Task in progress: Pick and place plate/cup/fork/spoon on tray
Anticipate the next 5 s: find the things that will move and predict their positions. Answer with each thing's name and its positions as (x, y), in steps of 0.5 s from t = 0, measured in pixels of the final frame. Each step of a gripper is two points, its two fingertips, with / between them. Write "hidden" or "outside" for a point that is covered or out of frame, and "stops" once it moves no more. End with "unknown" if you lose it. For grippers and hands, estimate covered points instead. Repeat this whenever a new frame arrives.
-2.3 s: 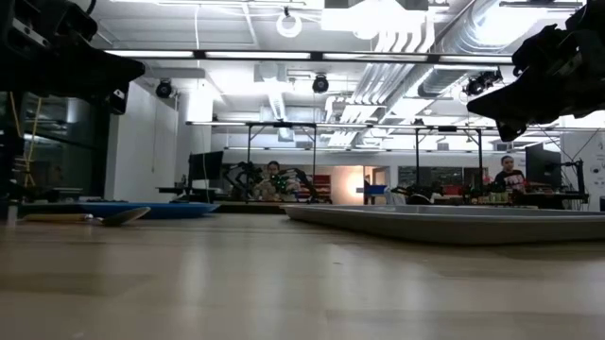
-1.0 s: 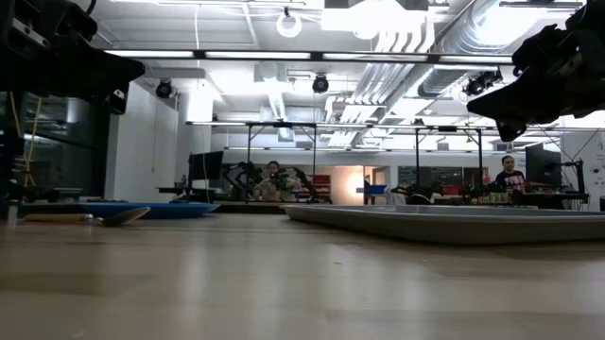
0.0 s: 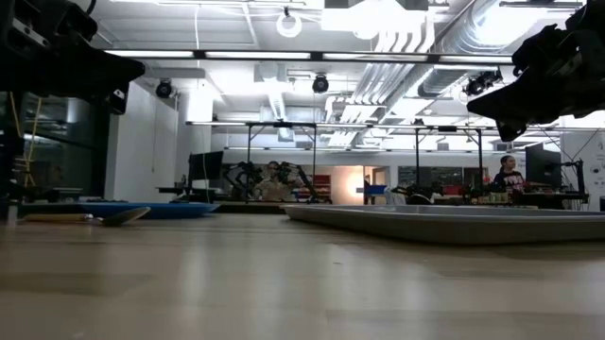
metal spoon with wooden handle: (87, 217) (87, 217) (87, 217) (87, 217) (87, 217) (87, 217) (87, 217) (87, 217) (87, 217) (87, 217) (116, 192)
robot's left gripper: (144, 70)/(143, 70) (144, 70)/(143, 70) (144, 70)/(143, 70) (144, 70)/(143, 70) (158, 47)/(155, 42) (157, 115)/(136, 103) (129, 182)/(117, 177) (140, 194)/(135, 187) (139, 182)/(141, 187) (132, 211)/(134, 225) (134, 208)/(136, 216)

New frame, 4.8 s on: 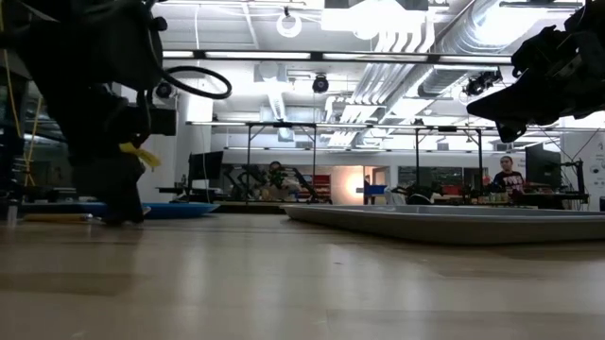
metal spoon with wooden handle: (87, 217) (159, 155) (231, 92) (294, 71) (336, 96) (336, 83) (336, 83) (336, 87) (335, 91) (334, 98) (335, 104)
robot's left gripper: (137, 205)/(140, 220) (136, 207)/(136, 208) (220, 82)/(220, 82) outside (339, 41)/(339, 41) (327, 26)/(327, 26) (329, 27)/(329, 27) (329, 30)/(329, 30) (331, 31)/(331, 31) (332, 40)/(332, 40) (332, 45)/(332, 44)
robot's right gripper: (469, 112)/(469, 112) (469, 111)/(469, 112) (469, 111)/(469, 111) (469, 111)/(469, 111) (469, 111)/(469, 111) (464, 113)/(464, 113) (459, 46)/(459, 46) (410, 97)/(412, 108) (346, 98)/(346, 116) (327, 105)/(325, 118) (328, 117)/(328, 118)

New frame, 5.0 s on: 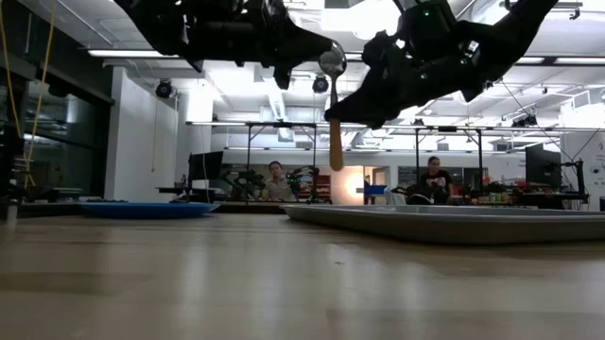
metal spoon with wooden handle: (335, 104) (365, 106) (369, 96) (355, 88) (350, 76) (349, 74) (349, 72) (350, 74) (347, 83) (330, 98) (322, 104)
robot's left gripper: (332, 45)/(332, 44) (299, 42)/(298, 32) (299, 93)/(303, 92) (326, 107)/(336, 116) (327, 111)/(342, 117) (330, 112)/(343, 114) (335, 110)/(342, 111) (339, 111)/(341, 111) (328, 120)/(330, 121) (287, 117)/(288, 119) (286, 103)/(286, 106)
robot's right gripper: (328, 117)/(328, 118) (364, 124)/(364, 124) (363, 81)/(364, 82) (348, 88)/(348, 88) (341, 81)/(342, 82) (339, 78)/(340, 78) (339, 77)/(340, 78) (338, 76)/(340, 80) (337, 74)/(342, 83) (347, 86)/(356, 98) (351, 86)/(358, 105)

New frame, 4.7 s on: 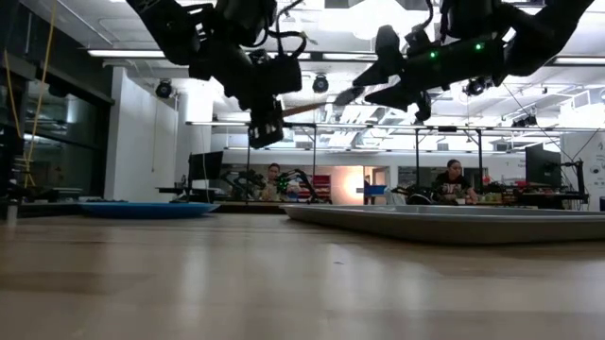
metal spoon with wooden handle: (320, 104) (322, 103) (324, 103) (318, 100) (331, 117) (342, 142) (352, 170) (362, 197) (361, 208) (363, 209) (367, 208)
robot's left gripper: (282, 116)/(282, 118) (286, 101)/(286, 103) (285, 102)/(285, 104) (291, 97)/(289, 109) (286, 97)/(284, 118) (295, 94)/(296, 108) (277, 20)/(271, 11) (268, 13)/(264, 3) stops
robot's right gripper: (353, 84)/(363, 99) (352, 90)/(358, 109) (354, 100)/(357, 108) (356, 104)/(356, 104) (369, 118)/(369, 118) (403, 131)/(403, 131) (396, 164)/(396, 164) (392, 186)/(392, 186) (399, 210)/(399, 210) (399, 207)/(399, 207) (398, 202)/(398, 202)

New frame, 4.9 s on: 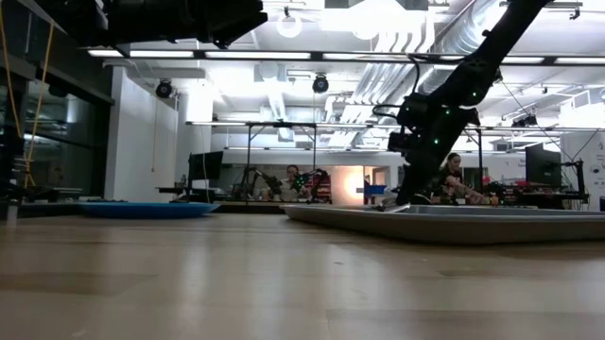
robot's left gripper: (268, 16)/(264, 7) (268, 16)/(264, 7) (268, 17)/(264, 7) (268, 19)/(264, 9) (268, 19)/(264, 9) (268, 20)/(264, 10) (268, 20)/(264, 10) (268, 20)/(264, 10) (268, 20)/(264, 10) (268, 20)/(264, 10) (257, 80)/(263, 75)
robot's right gripper: (399, 203)/(399, 203) (400, 207)/(400, 207) (397, 211)/(397, 211) (404, 216)/(405, 215) (406, 206)/(406, 204) (412, 191)/(412, 190) (411, 208)/(411, 208) (414, 210)/(414, 210) (408, 207)/(408, 207) (411, 208)/(411, 208) (408, 196)/(408, 196)

